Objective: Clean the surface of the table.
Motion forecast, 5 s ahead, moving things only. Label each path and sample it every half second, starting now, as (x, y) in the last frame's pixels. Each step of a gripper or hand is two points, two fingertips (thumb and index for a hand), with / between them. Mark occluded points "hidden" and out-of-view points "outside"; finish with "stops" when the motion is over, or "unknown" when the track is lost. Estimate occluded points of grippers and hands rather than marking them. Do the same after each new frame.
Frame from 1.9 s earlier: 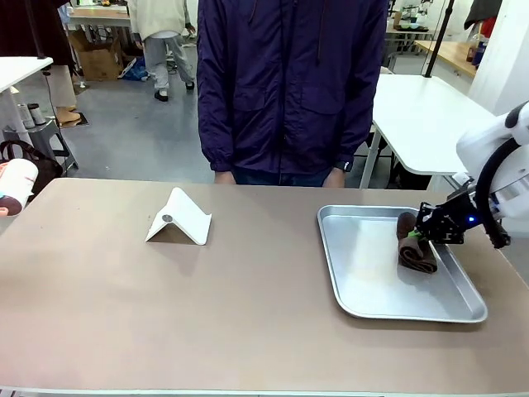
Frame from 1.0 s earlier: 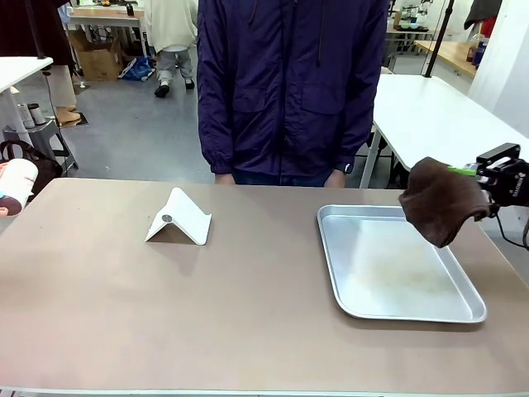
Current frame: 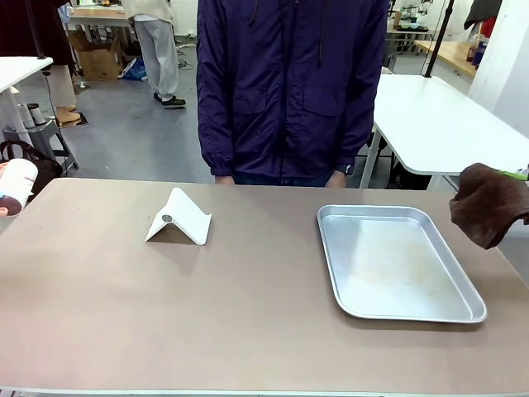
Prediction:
lint roller with black handle: (10, 187) (10, 187) (10, 187) (10, 187) (35, 164) (88, 174) (142, 184) (163, 188) (170, 190) (183, 191) (183, 199)
brown cloth: (492, 204) (490, 206) (490, 206) (490, 206) (420, 199) (359, 206) (297, 212) (274, 222) (269, 225) (260, 233) (260, 236)
hand on the left: (234, 198)/(228, 210) (233, 197)/(227, 209) (231, 196)/(226, 208) (230, 195)/(224, 208) (227, 192)/(222, 204) (228, 189)/(223, 201) (229, 186)/(224, 198) (230, 183)/(225, 196) (230, 183)/(224, 196) (228, 184)/(222, 197) (226, 188)/(221, 200)
hand on the right: (326, 198)/(331, 210) (324, 197)/(329, 209) (322, 196)/(327, 208) (319, 194)/(324, 207) (315, 191)/(320, 203) (314, 188)/(319, 200) (314, 184)/(318, 197) (312, 182)/(317, 194) (312, 182)/(316, 194) stops
robot's left gripper: outside outside outside outside outside (60, 147)/(60, 157) (122, 168)/(119, 175) (130, 169)/(126, 176) (138, 174)/(134, 181) (158, 173)/(153, 179) (161, 180)/(155, 186)
robot's right gripper: (497, 180)/(499, 176) (495, 181)/(497, 177) (495, 181)/(497, 177) (494, 181)/(496, 177) (419, 175)/(420, 171) (337, 180)/(337, 176) (287, 180)/(287, 176) (279, 200)/(279, 196) (272, 203)/(272, 199) (262, 212)/(261, 208) (262, 215)/(261, 211)

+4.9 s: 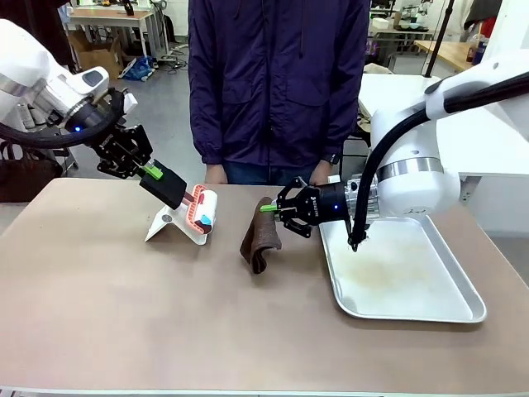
brown cloth: (260, 236) (260, 237) (260, 237) (260, 238) (260, 239) (261, 242) (261, 247) (266, 251) (271, 254) (275, 257) (275, 257)
robot's left gripper: (161, 179)/(155, 184) (168, 181)/(162, 185) (173, 185)/(166, 189) (171, 187)/(164, 191) (169, 187)/(162, 191) (168, 189)/(161, 193) (173, 180)/(148, 198) (172, 182)/(148, 198) (159, 174)/(130, 194) (123, 173)/(95, 195) (56, 188)/(45, 216)
robot's right gripper: (262, 215)/(261, 211) (262, 216)/(261, 213) (262, 216)/(262, 212) (262, 217)/(262, 214) (262, 218)/(261, 214) (261, 218)/(260, 214) (270, 236)/(262, 207) (282, 245)/(270, 209) (305, 248)/(283, 218) (317, 240)/(292, 209) (363, 263)/(342, 229)

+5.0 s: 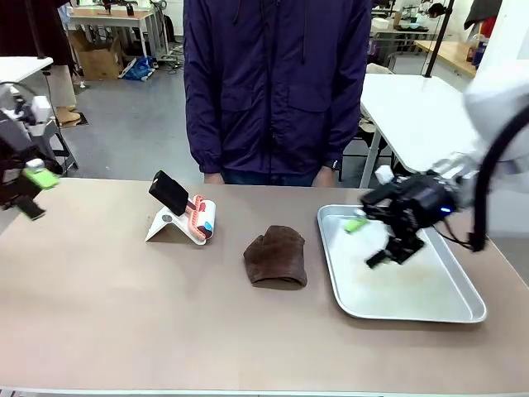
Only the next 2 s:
robot's left gripper: (56, 188)/(45, 216) outside/(0, 210) outside stops
robot's right gripper: (363, 263)/(342, 229) (448, 252)/(462, 212) (454, 204)/(492, 162) (452, 221)/(485, 178) (453, 221)/(487, 178)

